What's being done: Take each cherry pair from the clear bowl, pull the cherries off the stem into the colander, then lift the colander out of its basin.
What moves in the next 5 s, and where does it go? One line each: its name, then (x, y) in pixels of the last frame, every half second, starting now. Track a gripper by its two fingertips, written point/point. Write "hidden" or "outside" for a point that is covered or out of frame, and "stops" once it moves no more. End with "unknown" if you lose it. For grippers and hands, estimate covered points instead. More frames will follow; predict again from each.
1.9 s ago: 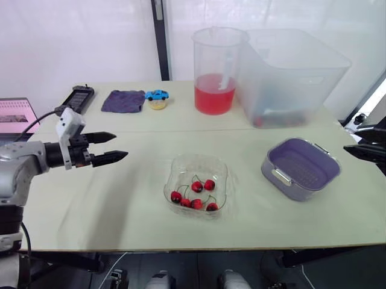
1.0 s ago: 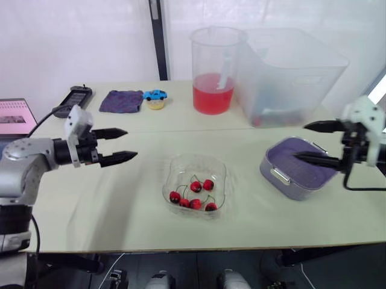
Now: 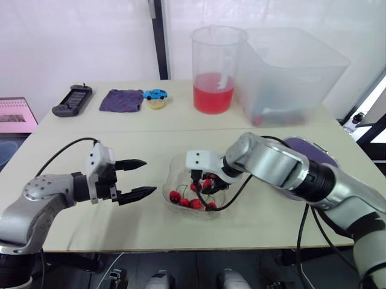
red cherry: (208, 184) (207, 184) (206, 175) (201, 135) (199, 118) (199, 116) (201, 119) (204, 122) (207, 127) (213, 129) (222, 128)
red cherry: (196, 187) (196, 187) (195, 180) (188, 140) (185, 123) (185, 123) (186, 126) (188, 128) (191, 132) (196, 135) (197, 134)
green forked cherry stem: (195, 178) (194, 179) (192, 170) (186, 129) (184, 112) (185, 113) (186, 115) (188, 118) (190, 121) (196, 123) (197, 123)
left gripper: (147, 163)/(157, 188) (152, 165)/(162, 190) (157, 157)/(168, 180) (161, 113)/(176, 124) (169, 97)/(183, 103) (179, 100)/(189, 105) (185, 104)/(192, 108) (188, 107)/(195, 110) (193, 111)/(198, 114) (199, 113)/(205, 117) (200, 113)/(206, 116)
right gripper: (198, 175)/(201, 192) (202, 177)/(206, 189) (205, 171)/(208, 178) (202, 130)/(203, 139) (200, 113)/(200, 123) (199, 112)/(200, 123) (203, 114)/(200, 130) (207, 116)/(201, 139) (209, 119)/(201, 148) (206, 122)/(200, 140) (216, 122)/(212, 134)

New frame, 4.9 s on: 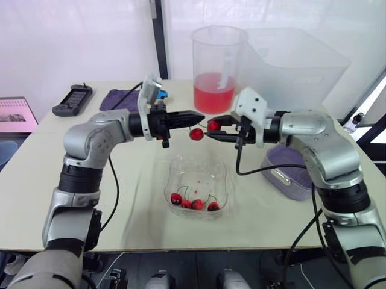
red cherry: (213, 127) (256, 130) (291, 137) (295, 154) (298, 166) (300, 167) hidden (296, 168) (294, 168) (291, 167) (288, 167)
red cherry: (197, 134) (197, 132) (198, 131) (197, 131) (200, 130) (204, 130) (204, 131) (210, 134) (228, 138) (253, 148) (282, 160)
green forked cherry stem: (197, 123) (198, 122) (199, 121) (199, 121) (201, 120) (205, 119) (206, 121) (206, 121) (205, 121) (204, 123) (203, 126)
left gripper: (200, 113)/(206, 117) (201, 111)/(206, 114) (201, 109)/(206, 112) (201, 109)/(206, 112) (203, 108)/(208, 111) (207, 108)/(212, 111) (208, 109)/(213, 112) (208, 109)/(213, 112) (207, 108)/(212, 111) (205, 109)/(211, 112) (204, 113)/(209, 116)
right gripper: (207, 122)/(204, 133) (252, 125)/(246, 137) (289, 127)/(281, 140) (296, 121)/(286, 140) (268, 121)/(257, 145) (210, 126)/(199, 148) (196, 123)/(187, 142) (204, 128)/(198, 140) (225, 134)/(218, 143) (256, 137)/(247, 147) (296, 137)/(281, 151)

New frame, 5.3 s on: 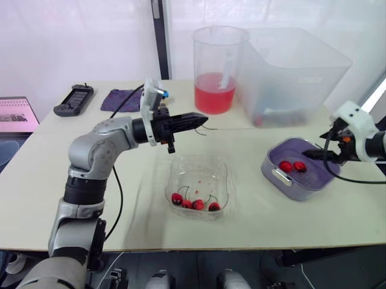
red cherry: (285, 166) (279, 166) (276, 166) (275, 166) (272, 166) hidden hidden hidden hidden hidden hidden
red cherry: (300, 167) (298, 165) (296, 165) (295, 166) (291, 164) hidden (282, 161) (280, 160) hidden hidden hidden
green forked cherry stem: (202, 128) (190, 134) (163, 155) (124, 185) (115, 191) (111, 192) stops
red cherry: (214, 207) (214, 207) (214, 207) (215, 207) (213, 207) (211, 207) (211, 206) (211, 205) (210, 202) (211, 197) (211, 197)
red cherry: (198, 205) (197, 205) (198, 205) (198, 205) (197, 205) (195, 205) (195, 205) (195, 199) (197, 192) (198, 187) (198, 187)
green forked cherry stem: (210, 198) (210, 198) (210, 198) (211, 198) (210, 198) (207, 198) (207, 198) (209, 195) (210, 191) (212, 187) (213, 187)
left gripper: (203, 115)/(209, 118) (191, 121)/(196, 124) (159, 142)/(164, 143) (114, 171)/(120, 171) (114, 141)/(128, 148) (140, 147)/(150, 167) (145, 157)/(155, 178) (144, 155)/(156, 177) (145, 153)/(157, 175) (145, 152)/(158, 174) (151, 153)/(162, 175)
right gripper: (319, 137)/(302, 153) (296, 105)/(286, 126) (273, 97)/(268, 121) (251, 105)/(249, 130) (232, 118)/(233, 146) (193, 156)/(196, 185) (189, 182)/(194, 205) (193, 188)/(196, 203) (191, 187)/(195, 196) (188, 185)/(195, 190) (196, 181)/(195, 189)

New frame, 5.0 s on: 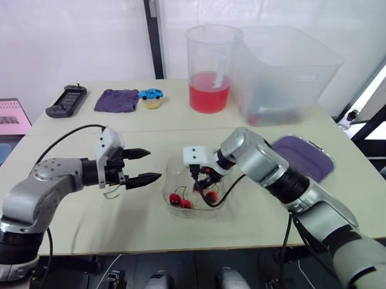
red cherry: (211, 197) (210, 195) (211, 195) (211, 195) (211, 195) (212, 195) (212, 195) (212, 195) (210, 189) (207, 183) (206, 178)
red cherry: (198, 187) (202, 185) (200, 184) (200, 184) (200, 184) (201, 184) (201, 184) (200, 185) (197, 184) (194, 183) (192, 182)
green forked cherry stem: (213, 187) (215, 185) (214, 185) (213, 184) (214, 184) (215, 185) (215, 185) (214, 185) (208, 180) (202, 176) (198, 172)
left gripper: (151, 153)/(162, 175) (152, 152)/(163, 174) (152, 152)/(162, 175) (152, 153)/(163, 176) (152, 153)/(162, 176) (152, 153)/(162, 176) (151, 155)/(161, 177) (151, 152)/(162, 175) (155, 150)/(165, 173) (158, 148)/(168, 171) (161, 147)/(170, 170)
right gripper: (196, 181)/(195, 189) (203, 182)/(208, 193) (197, 177)/(201, 193) (195, 176)/(195, 193) (194, 180)/(195, 192) (190, 185)/(195, 191) (199, 173)/(195, 184) (200, 179)/(196, 186) (202, 177)/(199, 185) (204, 175)/(202, 183) (206, 173)/(205, 182)

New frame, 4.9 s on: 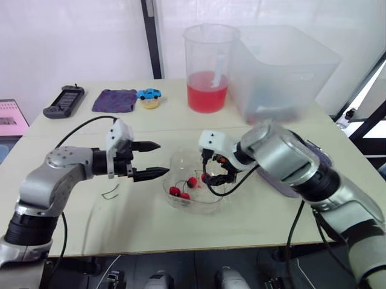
red cherry: (206, 178) (205, 177) (205, 177) (199, 167) (193, 124) (186, 100) (183, 99) (183, 99) (185, 103) (188, 106) (190, 110)
red cherry: (192, 182) (191, 181) (191, 180) (186, 176) (180, 134) (171, 114) (169, 111) (169, 112) (171, 116) (171, 120) (172, 123)
green forked cherry stem: (198, 172) (197, 171) (197, 170) (188, 161) (182, 117) (176, 90) (175, 90) (175, 90) (177, 92) (179, 96) (180, 100)
left gripper: (161, 146)/(170, 169) (162, 149)/(171, 173) (163, 152)/(171, 176) (159, 142)/(169, 162) (157, 108)/(168, 117) (171, 84)/(180, 89) (176, 84)/(180, 85) (177, 83)/(181, 84) (177, 84)/(181, 85) (179, 89)/(183, 90) (180, 93)/(185, 94)
right gripper: (206, 173)/(205, 182) (206, 172)/(206, 182) (206, 172)/(207, 183) (199, 163)/(201, 171) (195, 119)/(196, 128) (189, 94)/(188, 107) (186, 93)/(185, 107) (186, 94)/(185, 107) (190, 99)/(187, 112) (202, 106)/(190, 122) (202, 110)/(188, 122)

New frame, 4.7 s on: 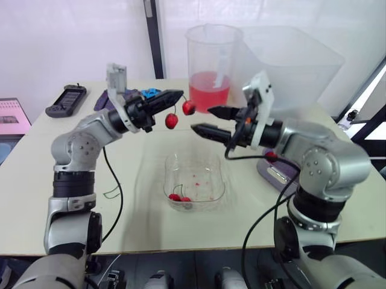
red cherry: (189, 108) (190, 112) (191, 116) (204, 125) (237, 141) (301, 155) (293, 169) (293, 168) (290, 167) (287, 167) hidden
red cherry: (171, 121) (173, 124) (174, 127) (174, 128) (173, 128) (175, 127) (180, 126) (192, 126) (193, 125) (193, 125) (192, 122)
green forked cherry stem: (179, 98) (181, 102) (182, 105) (182, 108) (182, 111) (184, 112) (189, 110) (202, 109) stops
left gripper: (179, 90)/(184, 92) (181, 94)/(186, 95) (183, 98)/(188, 99) (184, 98)/(188, 100) (184, 98)/(189, 99) (187, 98)/(192, 100) (192, 97)/(197, 98) (205, 95)/(210, 97) (206, 96)/(211, 98) (205, 95)/(210, 97) (206, 92)/(210, 93)
right gripper: (207, 110)/(191, 126) (198, 110)/(186, 120) (189, 110)/(182, 113) (202, 121)/(195, 125) (236, 138)/(228, 143) (302, 142)/(293, 152) (279, 118)/(263, 135) (201, 121)/(189, 134) (191, 121)/(182, 127) (192, 126)/(184, 132) (194, 133)/(187, 139)

